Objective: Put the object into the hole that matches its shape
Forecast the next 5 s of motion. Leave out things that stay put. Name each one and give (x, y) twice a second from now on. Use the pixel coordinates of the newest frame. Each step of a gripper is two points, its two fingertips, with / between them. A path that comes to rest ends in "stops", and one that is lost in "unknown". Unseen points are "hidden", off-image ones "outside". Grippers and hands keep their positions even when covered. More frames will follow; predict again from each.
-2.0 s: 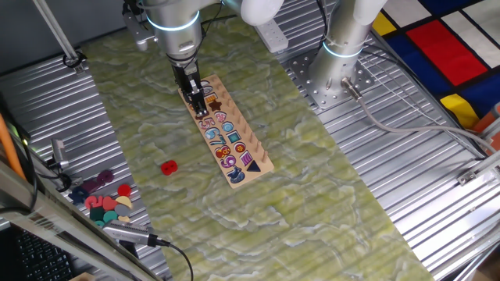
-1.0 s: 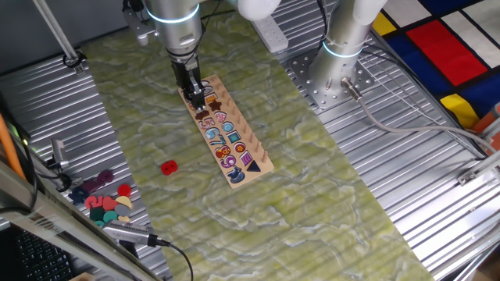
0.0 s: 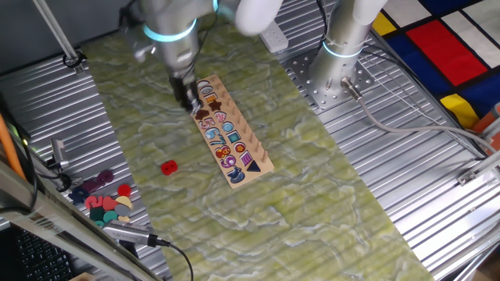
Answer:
gripper: (191, 114)/(191, 114) (178, 138)/(178, 138) (171, 150)/(171, 150) (172, 149)/(172, 149) (172, 149)/(172, 149) (172, 149)/(172, 149) (172, 150)/(172, 150) (167, 164)/(165, 159) (167, 170)/(163, 162) stops

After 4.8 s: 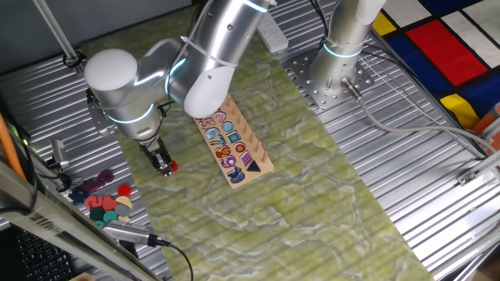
red number 8 piece: (170, 167) (170, 167) (170, 167) (170, 167) (170, 166) (176, 158) (188, 152) (190, 150) (190, 150) (196, 150) (205, 149)
gripper: (168, 173)/(163, 162) (168, 173)/(163, 163) (169, 173)/(164, 163) (171, 172)/(165, 162) (170, 171)/(166, 164) (175, 163)/(171, 155) (190, 154)/(186, 146) (190, 154)/(186, 146) (190, 154)/(186, 146) (191, 153)/(187, 146) (203, 149)/(199, 141)

